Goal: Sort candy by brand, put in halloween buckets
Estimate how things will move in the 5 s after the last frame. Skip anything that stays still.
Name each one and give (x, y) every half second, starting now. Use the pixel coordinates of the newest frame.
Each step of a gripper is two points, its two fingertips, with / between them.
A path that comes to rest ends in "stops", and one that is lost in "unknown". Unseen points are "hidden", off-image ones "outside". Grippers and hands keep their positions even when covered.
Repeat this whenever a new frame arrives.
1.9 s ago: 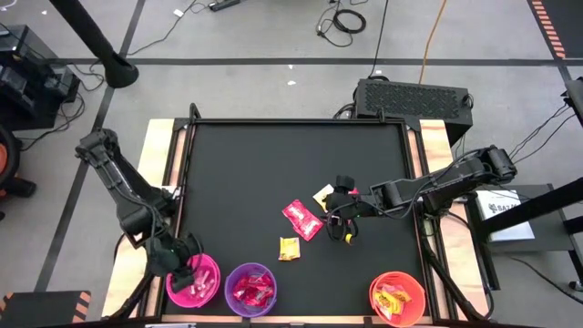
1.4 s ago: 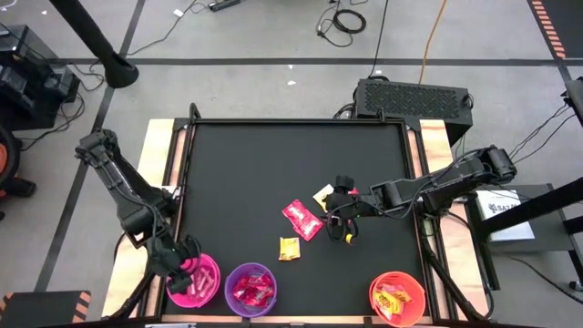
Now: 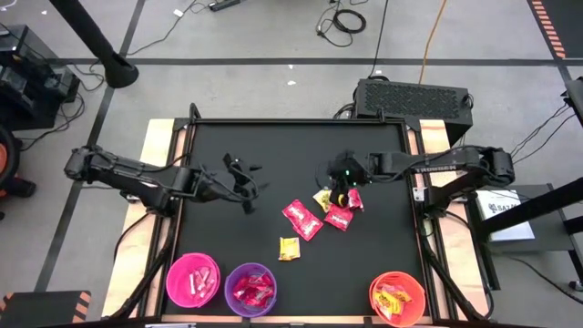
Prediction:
red candy packet: (353, 200) hidden hidden (345, 201) (344, 202) (343, 204) (343, 205) (345, 206) (346, 207) (345, 209) (344, 211)
right gripper: (339, 187)/(333, 202) (341, 197)/(336, 213) (343, 195)/(343, 212) (346, 192)/(349, 211) (346, 192)/(354, 210) (345, 195)/(355, 210) (346, 198)/(354, 210) (348, 199)/(355, 210) (352, 198)/(358, 209) (347, 200)/(353, 210) (344, 203)/(350, 211)

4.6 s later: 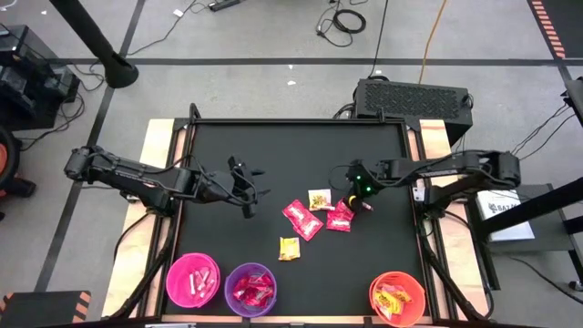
red candy packet: (344, 210) (343, 211) (342, 207) (334, 186) (328, 180) (326, 181) (324, 181) (319, 179) (301, 169) (258, 149) (246, 163)
left gripper: (265, 171)/(271, 190) (266, 171)/(271, 190) (266, 171)/(271, 190) (268, 168)/(274, 187) (291, 174)/(292, 194) (306, 177)/(305, 193) (316, 179)/(314, 189) (311, 179)/(311, 182) (289, 170)/(289, 172) (247, 154)/(248, 156) (233, 164)/(234, 168)
right gripper: (345, 200)/(353, 210) (343, 203)/(350, 211) (341, 199)/(345, 204) (336, 180)/(337, 183) (331, 174)/(332, 178) (330, 174)/(330, 178) (329, 175)/(329, 179) (328, 175)/(328, 181) (328, 175)/(328, 187) (334, 179)/(331, 191) (335, 178)/(331, 190)

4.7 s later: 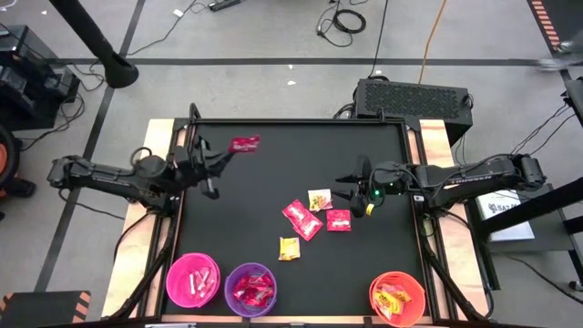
red candy packet: (243, 144) (247, 176) (251, 193) (256, 206) (260, 202) (257, 228) (252, 278) (249, 294) stops
left gripper: (233, 150)/(234, 153) (233, 174)/(233, 177) (239, 189)/(238, 192) (244, 201)/(243, 204) (248, 199)/(247, 201) (246, 224)/(245, 227) (239, 274)/(237, 277) (242, 281)/(233, 292) (256, 227)/(255, 245) (264, 211)/(266, 230) (271, 206)/(273, 224)
right gripper: (335, 179)/(331, 191) (335, 177)/(331, 189) (335, 177)/(331, 189) (335, 177)/(331, 189) (335, 177)/(331, 189) (335, 177)/(331, 189) (335, 177)/(331, 189) (334, 177)/(330, 189) (331, 174)/(328, 186) (336, 178)/(335, 192) (343, 185)/(344, 199)

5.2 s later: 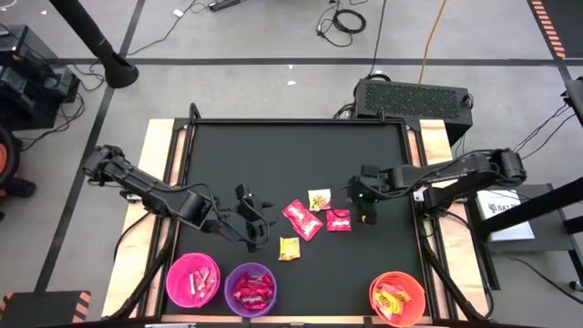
left gripper: (274, 204)/(276, 221) (274, 205)/(276, 222) (275, 205)/(277, 222) (275, 206)/(277, 222) (275, 206)/(277, 222) (275, 206)/(277, 222) (274, 202)/(278, 220) (276, 202)/(280, 220) (289, 205)/(292, 223) (306, 208)/(307, 225) (306, 209)/(308, 221)
right gripper: (346, 188)/(347, 202) (348, 191)/(349, 205) (349, 194)/(351, 207) (351, 197)/(353, 210) (352, 200)/(353, 205) (348, 199)/(349, 203) (322, 207)/(322, 210) (309, 207)/(309, 210) (304, 208)/(304, 212) stops

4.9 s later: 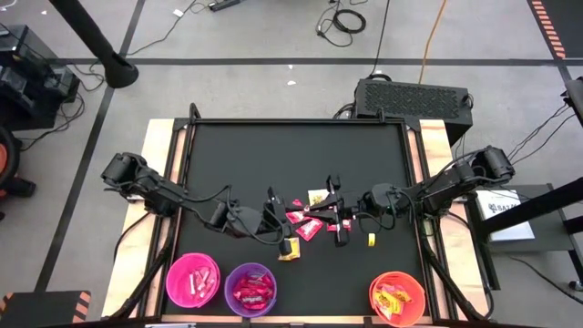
small pink candy roll: (306, 210) (300, 211) (293, 212) (286, 210) (279, 202) (278, 209) (274, 209) (253, 240) (209, 270) (201, 277) (202, 277)
left gripper: (307, 209)/(309, 221) (302, 209)/(303, 218) (297, 209)/(298, 216) (290, 207)/(290, 211) (278, 196)/(279, 200) (280, 194)/(278, 198) (275, 201)/(274, 205) (252, 238)/(249, 241) (209, 270)/(205, 274) (211, 253)/(210, 259) (225, 223)/(227, 232)
right gripper: (304, 210)/(304, 213) (309, 208)/(310, 218) (313, 207)/(317, 224) (318, 206)/(322, 227) (323, 206)/(325, 225) (323, 206)/(326, 225) (323, 206)/(326, 225) (323, 206)/(326, 225) (321, 196)/(324, 213) (322, 193)/(323, 209) (324, 194)/(323, 208)

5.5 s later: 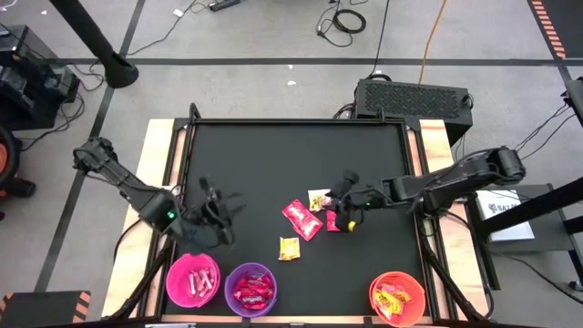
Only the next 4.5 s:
left gripper: (240, 194)/(245, 206) (248, 179)/(252, 191) (246, 181)/(250, 192) stops
right gripper: (325, 194)/(322, 207) (300, 203)/(298, 218) (295, 208)/(294, 225) (296, 212)/(295, 228) (296, 214)/(297, 226) (297, 216)/(298, 225) (297, 217)/(299, 223) (297, 216)/(298, 222) (296, 215)/(297, 220) (295, 210)/(296, 215)

